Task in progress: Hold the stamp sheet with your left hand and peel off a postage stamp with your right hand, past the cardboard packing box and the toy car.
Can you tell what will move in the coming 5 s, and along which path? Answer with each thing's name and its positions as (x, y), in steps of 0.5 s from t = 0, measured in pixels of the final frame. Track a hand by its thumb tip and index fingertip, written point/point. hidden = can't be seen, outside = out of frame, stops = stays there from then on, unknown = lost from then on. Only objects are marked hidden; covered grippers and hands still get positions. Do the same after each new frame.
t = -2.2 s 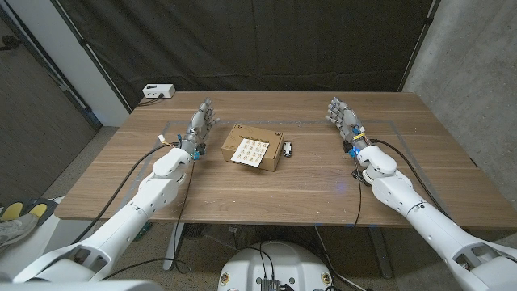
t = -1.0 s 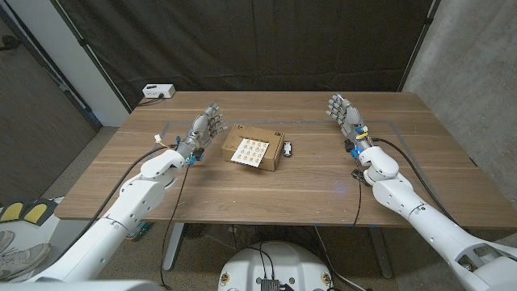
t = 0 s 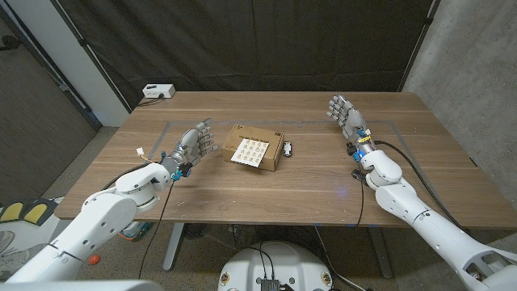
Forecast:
white stamp sheet: (250, 152) (250, 152) (250, 152) (250, 152) (250, 152) (250, 152) (250, 152) (249, 151) (247, 151) (249, 141) (251, 129)
left robot hand: (209, 119)/(210, 128) (212, 126)/(214, 140) (217, 133)/(218, 148) (222, 138)/(228, 154) (228, 142)/(233, 157) (233, 148)/(235, 157) (234, 152)/(236, 156) (235, 152)/(236, 155) (236, 152)/(235, 155) (238, 143)/(237, 146) (241, 132)/(239, 134)
right robot hand: (338, 98)/(334, 96) (342, 99)/(337, 97) (343, 99)/(338, 98) (344, 99)/(338, 98) (347, 99)/(341, 98) (349, 100)/(343, 99) (351, 101)/(344, 100) (350, 100)/(344, 99) (350, 99)/(344, 98) (346, 98)/(340, 97) (338, 96)/(335, 93)

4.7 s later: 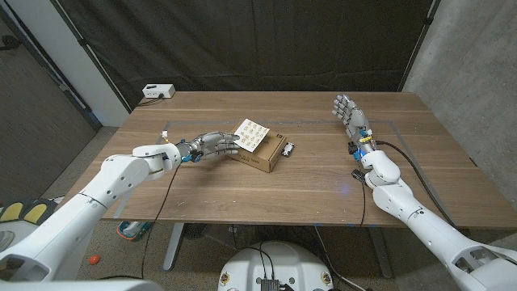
white stamp sheet: (250, 135) (252, 124) (254, 117) (257, 112) (261, 107) (264, 104) (268, 101) (270, 99) (271, 100) (271, 101) (265, 94)
left robot hand: (239, 137)/(238, 140) (242, 128)/(240, 129) (243, 121)/(242, 122) (246, 115)/(245, 116) (249, 110)/(248, 111) (252, 107)/(251, 108) (256, 104)/(255, 105) (258, 102)/(258, 103) (260, 103)/(259, 104) (262, 105)/(260, 106) (263, 108)/(259, 106)
right robot hand: (343, 98)/(338, 96) (334, 95)/(333, 91) (327, 92)/(328, 83) (320, 91)/(323, 80) (313, 92)/(316, 79) (305, 95)/(306, 83) (297, 98)/(297, 86) (289, 102)/(288, 88) (282, 104)/(282, 89) (277, 105)/(277, 89) (274, 105)/(274, 90)

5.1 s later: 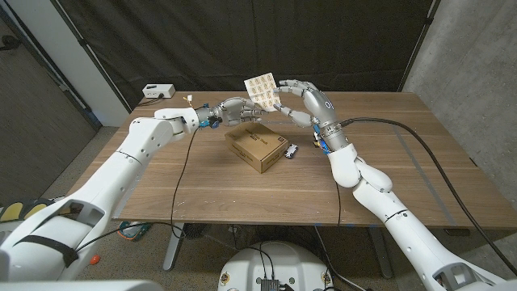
white stamp sheet: (263, 92) (263, 95) (262, 102) (264, 107) (266, 108) (267, 112) (267, 112) (266, 107) (266, 103) (267, 99) (268, 95)
left robot hand: (263, 108)/(258, 106) (256, 108)/(260, 112) (253, 110)/(257, 116) (253, 112)/(256, 119) (253, 112)/(256, 119) (254, 110)/(256, 116) (254, 108)/(256, 114) (252, 103)/(254, 103) (252, 99)/(254, 92) (253, 97)/(254, 88) (254, 95)/(255, 87)

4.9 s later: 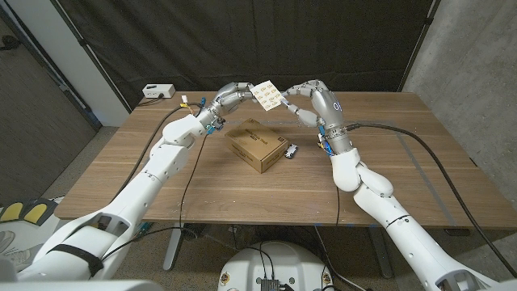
right robot hand: (281, 99)/(280, 95) (280, 102)/(280, 95) (277, 102)/(277, 95) (276, 101)/(277, 94) (275, 100)/(277, 93) (274, 100)/(277, 94) (276, 99)/(279, 94) (279, 97)/(281, 93) (280, 94)/(281, 92) (281, 92)/(282, 90) (285, 89)/(285, 86)

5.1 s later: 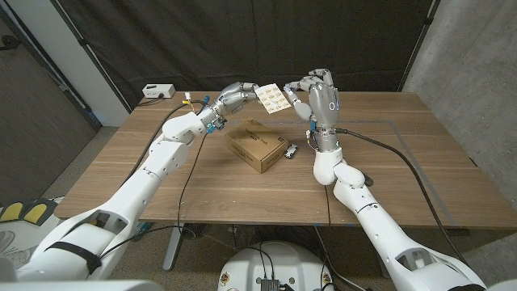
right robot hand: (285, 88)/(285, 86) (286, 90)/(287, 85) (282, 94)/(285, 86) (278, 98)/(280, 89) (276, 98)/(278, 91) (276, 97)/(278, 94) (277, 95)/(278, 93) (279, 93)/(280, 91) (283, 91)/(284, 89) (285, 95)/(286, 91) (283, 98)/(284, 93)

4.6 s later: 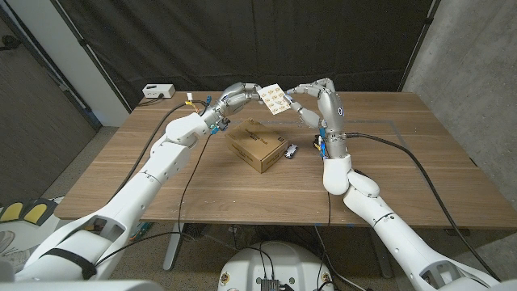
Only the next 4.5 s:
white stamp sheet: (274, 99) (275, 98) (275, 98) (274, 98) (273, 99) (274, 103) (274, 105) (267, 105) (260, 104) (256, 104)
left robot hand: (260, 96)/(262, 88) (261, 96)/(263, 88) (262, 95)/(264, 87) (262, 96)/(264, 88) (261, 96)/(263, 88) (260, 99)/(263, 90) (260, 103)/(262, 92) (253, 103)/(255, 93) (246, 103)/(247, 93) (242, 103)/(243, 94)
right robot hand: (285, 96)/(286, 92) (282, 99)/(283, 94) (279, 101)/(280, 95) (277, 102)/(279, 96) (278, 101)/(279, 97) (280, 99)/(281, 95) (284, 96)/(284, 92) (287, 93)/(287, 89) (290, 89)/(290, 86) (292, 87)/(292, 84)

